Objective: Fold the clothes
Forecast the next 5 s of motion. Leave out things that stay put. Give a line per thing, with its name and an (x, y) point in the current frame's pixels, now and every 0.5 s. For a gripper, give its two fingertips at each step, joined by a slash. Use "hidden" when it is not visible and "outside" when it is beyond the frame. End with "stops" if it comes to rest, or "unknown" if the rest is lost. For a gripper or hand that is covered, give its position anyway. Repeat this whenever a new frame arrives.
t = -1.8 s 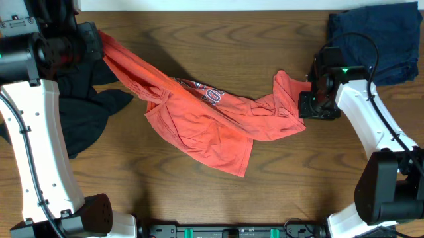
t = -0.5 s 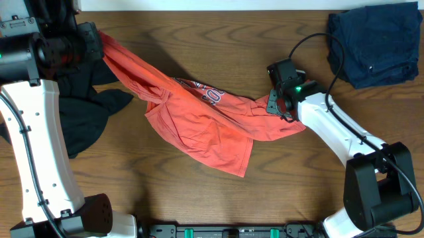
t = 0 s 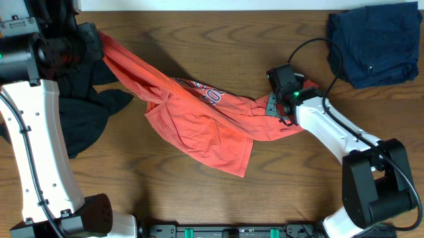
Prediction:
red t-shirt: (205, 111) (205, 111) (205, 111) (210, 92) (204, 79) (185, 85) (179, 100) (181, 106) (182, 111) stops
robot's left gripper: (98, 42)/(99, 42) (98, 42)/(99, 42) (98, 42)/(99, 42) (85, 27)/(86, 27) outside (6, 3)/(7, 2) (38, 33)/(39, 33) (49, 35)/(50, 35) (52, 37)/(53, 37) stops
robot's right gripper: (274, 106)/(288, 109) (274, 105)/(285, 108) (279, 110)/(279, 110) (309, 76)/(309, 76) (366, 38)/(366, 38) (353, 56)/(353, 56) (317, 92)/(317, 92) (300, 104)/(301, 104) (285, 115)/(292, 117) (278, 118)/(289, 120) (275, 119)/(287, 122)

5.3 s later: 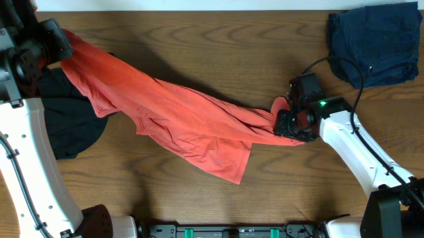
red t-shirt: (179, 111) (179, 111) (179, 111) (179, 111) (179, 111) (179, 111) (170, 108) (155, 102) (164, 119) (194, 153) (203, 126)
robot's left gripper: (52, 37)/(53, 37) (53, 37)/(53, 37) (53, 37)/(53, 37) (53, 38)/(54, 37) (53, 38)/(54, 37) (53, 38)/(54, 37) (51, 29)/(52, 29) outside outside outside outside
robot's right gripper: (275, 129)/(289, 133) (280, 127)/(294, 132) (276, 127)/(289, 132) (276, 133)/(287, 137) (272, 133)/(281, 137) (277, 134)/(277, 134) (290, 88)/(290, 88) (359, 40)/(359, 40) outside outside outside

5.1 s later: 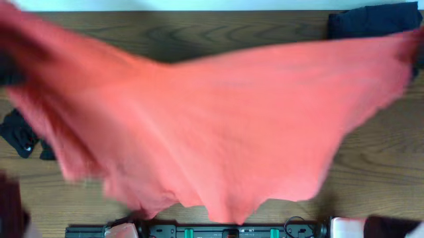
red t-shirt: (202, 112) (209, 78) (209, 79) (213, 85) (215, 92) (215, 95) (215, 96) (215, 97) stops
robot's left gripper: outside outside outside outside (126, 22)/(126, 21) (129, 50)/(129, 50) (127, 71)/(128, 71) (122, 77)/(123, 77) (107, 73)/(108, 73) (101, 78)/(116, 74) (71, 51)/(93, 45)
robot's right gripper: outside (379, 10)/(379, 10) (346, 13)/(346, 13) (336, 11)/(336, 11) (327, 29)/(327, 29) (326, 41)/(326, 41) (321, 59)/(321, 59) (321, 68)/(321, 68) (330, 66)/(330, 66) (325, 65)/(335, 67) (337, 41)/(351, 45)

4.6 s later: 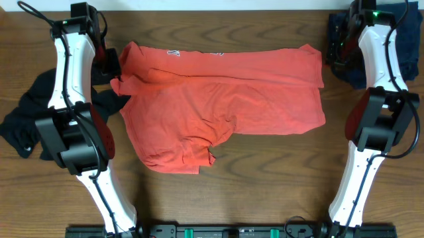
robot's left gripper: (100, 79)/(116, 75) (60, 46)/(84, 39) (82, 95)/(104, 87) (153, 135)/(168, 133) (184, 164)/(198, 167) (189, 169)/(205, 175) (191, 169)/(199, 172) (183, 161)/(183, 162) (170, 136)/(171, 136) (149, 127)/(150, 127) (146, 125)/(147, 125)
robot's right gripper: (325, 64)/(335, 67) (340, 37)/(356, 41) (332, 68)/(348, 72) (313, 92)/(328, 96) (307, 98)/(323, 102) (304, 97)/(320, 102) (304, 97)/(320, 102) (305, 99)/(320, 103) (303, 113)/(316, 117) (301, 126)/(313, 129) (310, 119)/(322, 122)

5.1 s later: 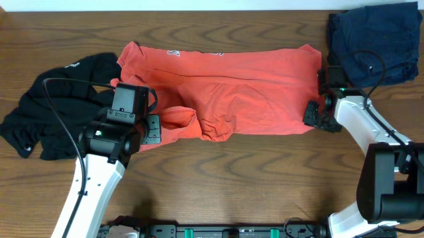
red t-shirt: (216, 93) (216, 93) (216, 93) (216, 93) (217, 94) (221, 98) (223, 100) stops
robot's left gripper: (146, 125)/(147, 125) (147, 125)/(147, 125) (147, 124)/(148, 124) (147, 124)/(148, 124) (147, 124)/(148, 124) (131, 127)/(131, 127) (104, 128)/(105, 128) (108, 114)/(109, 113) (127, 79)/(128, 79) (134, 66)/(134, 66) (126, 72)/(152, 65)
robot's right gripper: (312, 120)/(323, 124) (318, 121)/(328, 125) (313, 116)/(322, 120) (313, 124)/(323, 128) (316, 123)/(319, 124) (325, 137)/(325, 137) (354, 136)/(354, 136) (352, 126)/(352, 126) (351, 108)/(352, 108) (342, 103)/(342, 103) (334, 102)/(341, 105)

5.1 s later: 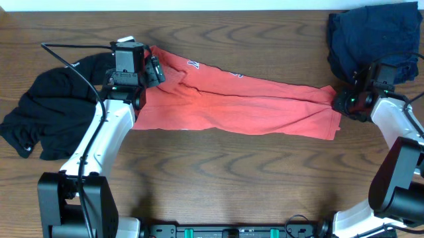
red t-shirt: (225, 100) (225, 100) (225, 100) (225, 100) (236, 101) (253, 98) (254, 97) (243, 98) (237, 99) stops
robot's left gripper: (124, 73)/(154, 64) (108, 82)/(140, 71) (103, 97)/(137, 86) (105, 100)/(138, 89) stops
robot's right gripper: (332, 101)/(340, 105) (330, 96)/(354, 107) (321, 107)/(347, 117) (321, 108)/(333, 113) (338, 115)/(338, 115) (368, 79)/(368, 79) (337, 75)/(337, 75) (287, 74)/(288, 74) (254, 86)/(266, 84) (261, 95)/(273, 93) (250, 99)/(266, 93)

